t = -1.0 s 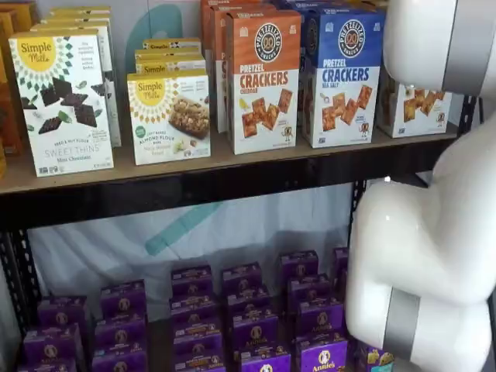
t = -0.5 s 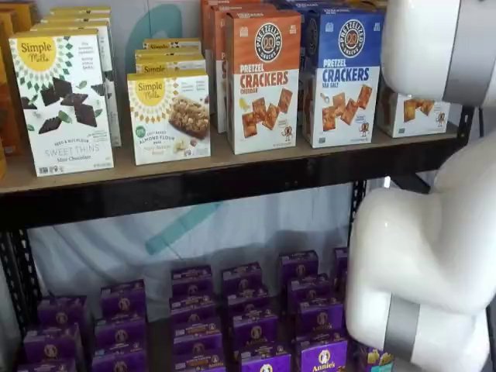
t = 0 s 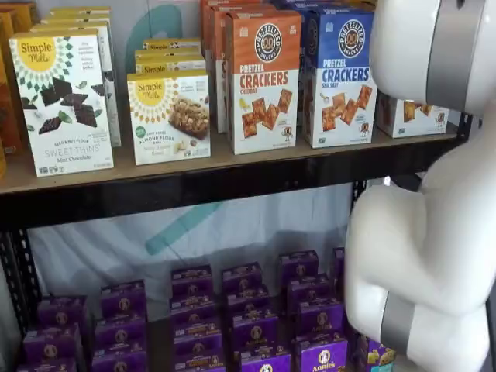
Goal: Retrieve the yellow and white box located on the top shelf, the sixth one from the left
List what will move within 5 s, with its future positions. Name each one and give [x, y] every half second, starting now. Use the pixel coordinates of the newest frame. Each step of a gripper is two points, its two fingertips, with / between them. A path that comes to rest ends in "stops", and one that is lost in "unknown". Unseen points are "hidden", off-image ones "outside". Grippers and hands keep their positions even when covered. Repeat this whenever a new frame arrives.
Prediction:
robot gripper: [397, 74]/[468, 76] [394, 70]/[467, 71] [395, 54]/[463, 56] [395, 53]/[463, 55] [396, 51]/[463, 53] [397, 49]/[464, 51] [399, 49]/[464, 50] [400, 49]/[464, 50] stops

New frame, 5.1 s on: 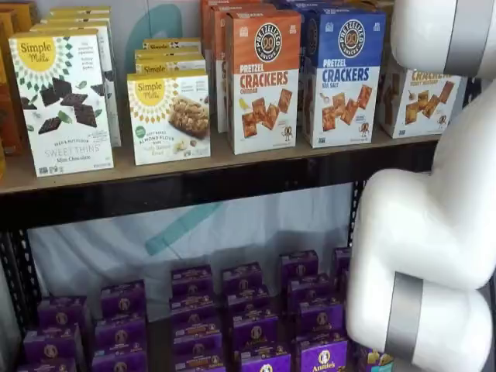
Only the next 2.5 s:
yellow and white pretzel cracker box: [425, 74] [426, 74] [428, 74] [433, 78] [439, 85] [445, 92]
robot gripper: [404, 49]/[464, 50] [405, 49]/[465, 50] [407, 49]/[466, 50] [411, 53]/[471, 55] [418, 60]/[478, 62] [424, 67]/[485, 69]

